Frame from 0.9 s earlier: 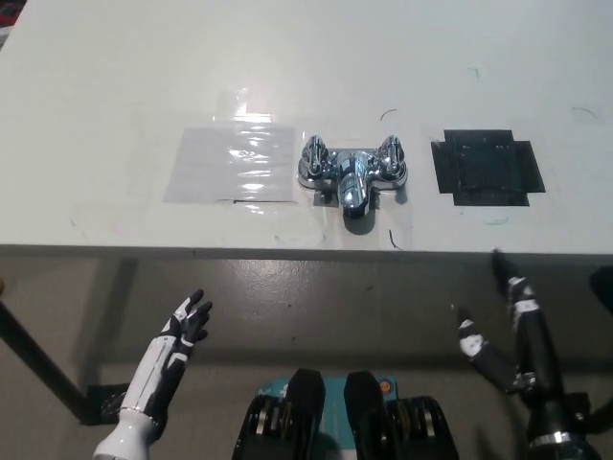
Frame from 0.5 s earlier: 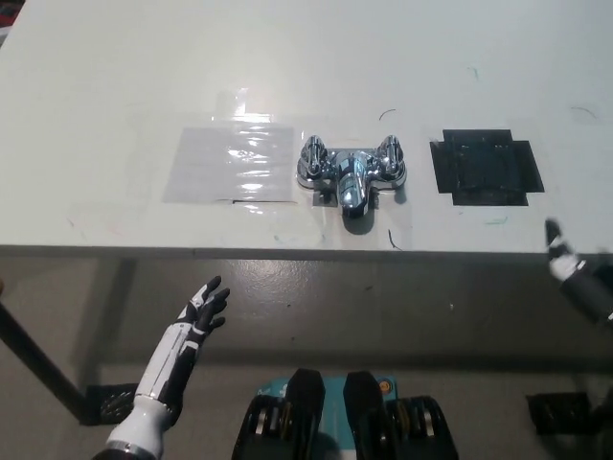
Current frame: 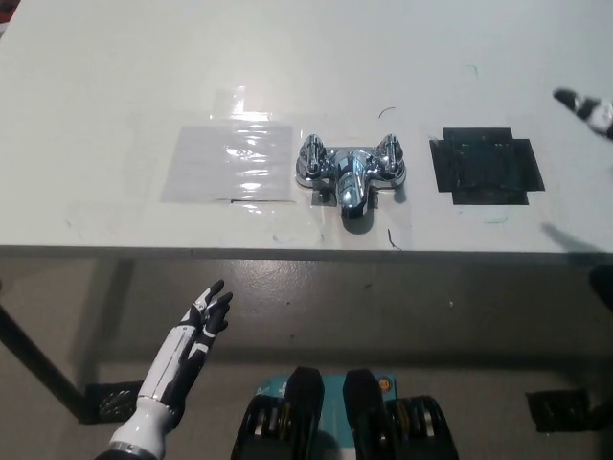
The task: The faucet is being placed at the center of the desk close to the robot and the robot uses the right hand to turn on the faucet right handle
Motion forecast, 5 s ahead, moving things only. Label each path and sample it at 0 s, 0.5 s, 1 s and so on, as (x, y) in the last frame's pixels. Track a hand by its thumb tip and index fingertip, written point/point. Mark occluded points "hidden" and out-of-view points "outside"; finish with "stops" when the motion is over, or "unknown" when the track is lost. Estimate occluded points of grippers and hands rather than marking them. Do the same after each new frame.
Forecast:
chrome faucet lever handle: (392, 151) (394, 150) (394, 150) (394, 150) (394, 150) (394, 151) (395, 151) (396, 152) (403, 152) (411, 149) (416, 141)
left robot hand: (221, 310)/(222, 281) (222, 311)/(222, 283) (222, 311)/(223, 281) (223, 308)/(223, 277) (221, 306)/(223, 275) (220, 304)/(223, 273) (219, 301)/(220, 271) (215, 298)/(219, 267) stops
right robot hand: (555, 93)/(611, 5) (422, 52)/(465, 0) (370, 80)/(368, 2) (371, 113)/(356, 27) (379, 138)/(366, 56) (381, 161)/(371, 83) (376, 177)/(374, 101) (375, 176)/(384, 110) (396, 166)/(411, 113) (409, 161)/(426, 108) (409, 155)/(432, 90)

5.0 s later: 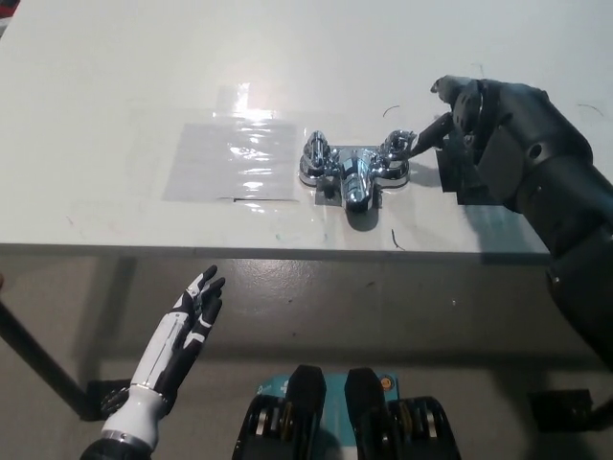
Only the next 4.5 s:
chrome faucet lever handle: (416, 141) (416, 128) (409, 132) (410, 134) stops
left robot hand: (218, 300)/(215, 266) (218, 300)/(211, 266) (217, 304)/(210, 270) (211, 303)/(211, 270) (199, 295)/(212, 267) (200, 283)/(213, 256) (191, 267)/(207, 239) (186, 312)/(198, 285) (180, 315)/(187, 287) (193, 319)/(188, 287)
right robot hand: (409, 155)/(432, 90) (432, 138)/(455, 54) outside outside outside (522, 238)/(607, 55) (467, 304)/(536, 184) (456, 352)/(502, 275) (449, 354)/(488, 284) (452, 354)/(488, 286)

